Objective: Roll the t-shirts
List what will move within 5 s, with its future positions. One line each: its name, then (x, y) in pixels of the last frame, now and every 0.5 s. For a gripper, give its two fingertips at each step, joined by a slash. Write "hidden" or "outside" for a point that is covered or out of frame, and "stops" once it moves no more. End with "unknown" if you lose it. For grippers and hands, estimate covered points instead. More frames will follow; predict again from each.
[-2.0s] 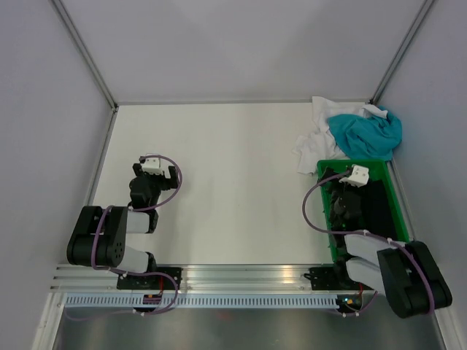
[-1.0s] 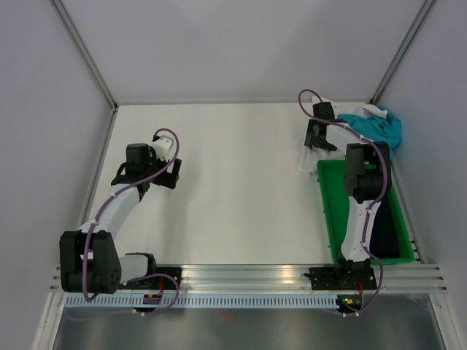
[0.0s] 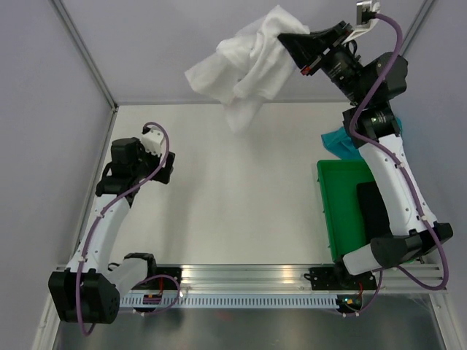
white t-shirt: (244, 67) (227, 155) (233, 180) (233, 181) (237, 179) (227, 193) (224, 193) (222, 189) (221, 185) (227, 187) (238, 183)
robot's left gripper: (149, 158)/(172, 168) (138, 157)/(163, 165) (184, 183)/(198, 198) (200, 196)/(204, 203) (198, 187)/(198, 187) (172, 159)/(172, 159) (164, 168)/(164, 168) (182, 189)/(182, 189) (183, 195)/(183, 195) (182, 212)/(189, 227) (179, 208)/(187, 225)
robot's right gripper: (283, 34)/(283, 34) (244, 135)/(258, 137) (252, 170)/(266, 170) (250, 186)/(258, 185) (257, 173)/(257, 173) (271, 151)/(271, 151) (262, 127)/(262, 127) (230, 131)/(252, 129) (237, 212)/(255, 206) (261, 204)/(261, 204) (272, 126)/(289, 128)

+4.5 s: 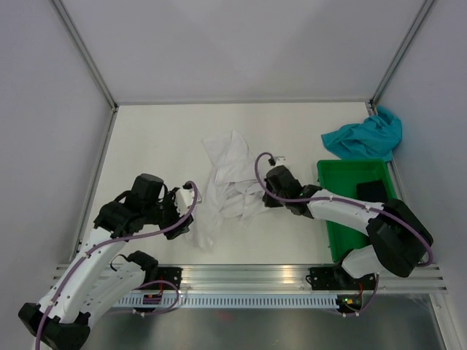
white t-shirt: (228, 188) (239, 182) (250, 177) (261, 176) (270, 196) (269, 197) (249, 161) (233, 150) (229, 169) stops
robot's left gripper: (182, 213)/(189, 229) (178, 207)/(186, 225) (179, 204)/(188, 221) (175, 197)/(186, 213) (195, 182)/(201, 197) (205, 182)/(206, 184) (196, 162)/(196, 162) (171, 157)/(171, 157) (161, 187)/(161, 187) (155, 190)/(155, 190) (147, 156)/(147, 156)
robot's right gripper: (265, 198)/(265, 198) (272, 130)/(290, 132) (285, 179)/(301, 179) (270, 207)/(270, 207) (278, 223)/(278, 223) (280, 223)/(280, 223) (294, 145)/(294, 145) (283, 174)/(290, 173) (283, 201)/(300, 200) (290, 210)/(290, 210) (293, 140)/(293, 140)

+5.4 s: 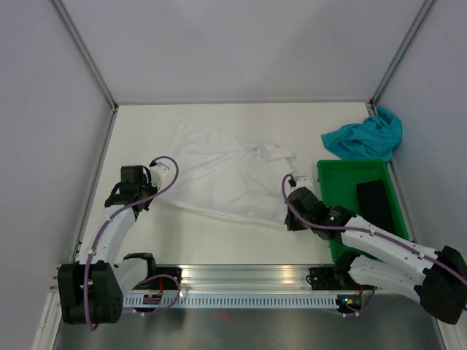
white t-shirt: (225, 176) (223, 187) (223, 188) (222, 186) (220, 162) (237, 159) (228, 135) (219, 105) (224, 154) (226, 178) (226, 180)
robot's left gripper: (144, 197)/(144, 197) (136, 200)/(136, 200) (138, 201)/(138, 201) (141, 202)/(141, 202) (128, 162)/(128, 162) (99, 141)/(99, 141) (114, 136)/(114, 136) (104, 101)/(104, 101) (141, 186)/(141, 186) (138, 207)/(138, 207) (142, 211)/(142, 211)
robot's right gripper: (286, 220)/(286, 220) (266, 245)/(289, 242) (284, 234)/(297, 237) (286, 230)/(286, 230) (293, 149)/(293, 149) (339, 135)/(339, 135) (289, 109)/(289, 109) (307, 43)/(307, 43) (294, 174)/(294, 174) (295, 198)/(295, 198) (287, 198)/(300, 199)

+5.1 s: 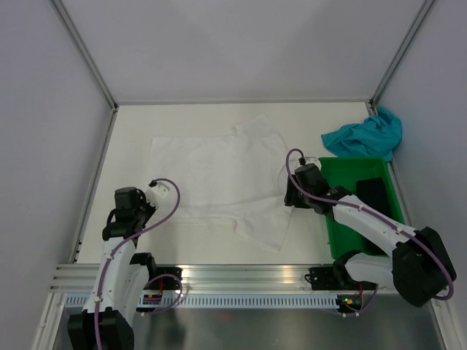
white t-shirt: (226, 180) (226, 180) (226, 178) (225, 173) (225, 168) (225, 166) stops
robot's left gripper: (142, 211)/(142, 211) (143, 211)/(143, 211) (143, 211)/(143, 211) (143, 197)/(143, 197) (144, 186)/(144, 186) (146, 182)/(146, 182) (135, 178)/(146, 184) (141, 179)/(145, 181) (150, 184)/(152, 185) (150, 175)/(152, 176) (148, 166)/(152, 167)
robot's right gripper: (285, 199)/(298, 200) (277, 230)/(288, 230) (280, 227)/(280, 227) (281, 192)/(281, 192) (284, 173)/(284, 173) (285, 174)/(285, 174) (287, 166)/(296, 166) (290, 187)/(290, 187) (287, 197)/(287, 197) stops

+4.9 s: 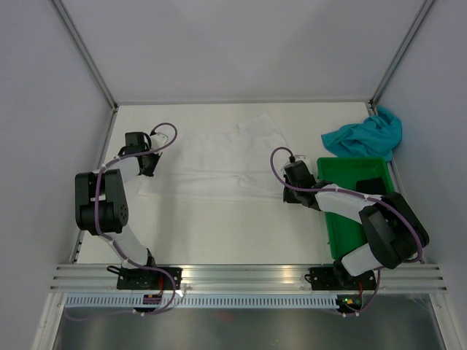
white t-shirt: (225, 163) (225, 163) (226, 163) (226, 163) (226, 163) (225, 174) (225, 193) (225, 199) stops
robot's left gripper: (149, 168)/(152, 170) (146, 158)/(150, 159) (150, 170)/(152, 171) (138, 183)/(149, 187) (150, 189)/(150, 189) (145, 204)/(145, 204) (144, 227)/(144, 227) (131, 198)/(144, 204) (137, 162)/(150, 165) (151, 163)/(161, 164) (163, 168)/(163, 168)
robot's right gripper: (287, 196)/(287, 196) (287, 196)/(287, 196) (292, 198)/(292, 198) (292, 197)/(303, 197) (296, 196)/(296, 196) (299, 201)/(299, 201) (296, 222)/(298, 222) (287, 197)/(307, 200) (279, 163)/(292, 163) (281, 160)/(287, 160) (284, 166)/(284, 166)

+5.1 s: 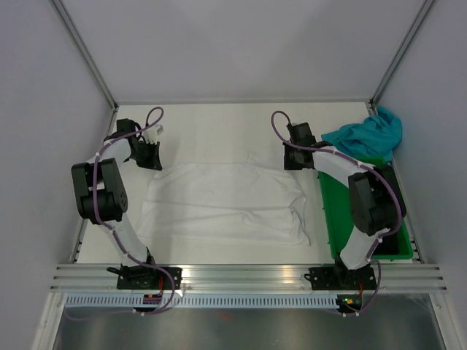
white t-shirt: (225, 202) (225, 212) stops
robot's left gripper: (162, 169)/(162, 169) (154, 180)/(154, 180) (149, 184)/(149, 184) (146, 193)/(152, 196) (156, 176)/(162, 182) (157, 188)/(161, 193) (156, 193)/(159, 198) (155, 197)/(159, 203) (156, 197)/(156, 197) (155, 187)/(155, 187) (156, 172)/(156, 172)
robot's right gripper: (287, 167)/(287, 167) (296, 185)/(296, 185) (296, 200)/(296, 200) (296, 204)/(296, 204) (295, 204)/(295, 204) (295, 204)/(295, 204) (295, 204)/(295, 204) (296, 204)/(296, 204) (295, 202)/(295, 202) (296, 195)/(296, 195) (299, 179)/(299, 179)

